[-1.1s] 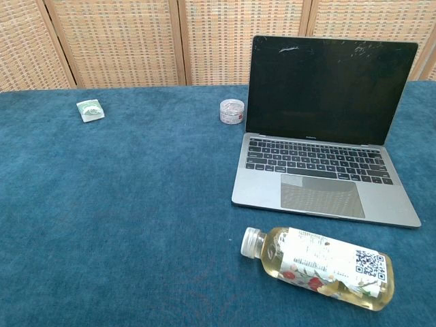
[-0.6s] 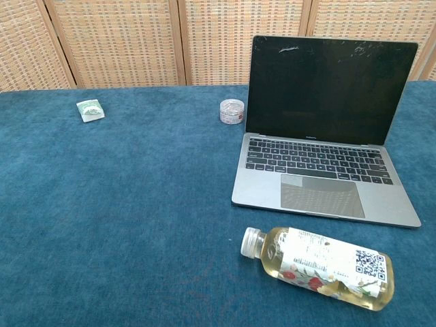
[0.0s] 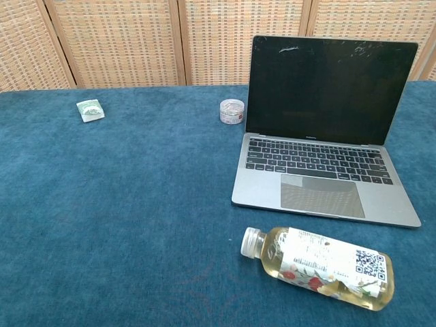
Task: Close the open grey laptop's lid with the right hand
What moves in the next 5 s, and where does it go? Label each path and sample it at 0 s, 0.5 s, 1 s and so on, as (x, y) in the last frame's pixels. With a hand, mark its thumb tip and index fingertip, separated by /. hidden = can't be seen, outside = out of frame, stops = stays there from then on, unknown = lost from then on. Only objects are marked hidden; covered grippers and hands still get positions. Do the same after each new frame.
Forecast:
right robot hand: outside outside outside (374, 10)/(368, 0) (341, 4)/(319, 5) (333, 11)/(307, 13) (325, 13)/(302, 17) (328, 17)/(308, 28) (334, 21)/(317, 40) (341, 25)/(325, 44) (340, 20)/(324, 43)

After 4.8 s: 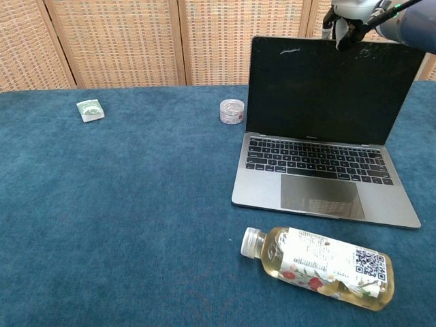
grey laptop: (326, 132) (327, 134) (328, 137) (329, 144) (329, 156) (326, 167) (324, 177) stops
right robot hand: (341, 21)/(326, 42) (338, 18)/(322, 44) (346, 27)/(328, 55) (355, 47)/(336, 73) (352, 74)/(332, 99) (350, 93)/(329, 118) (349, 116)/(328, 142) (348, 143)/(328, 166) (347, 166)/(327, 187) (350, 166)/(329, 187) (384, 143)/(365, 123)

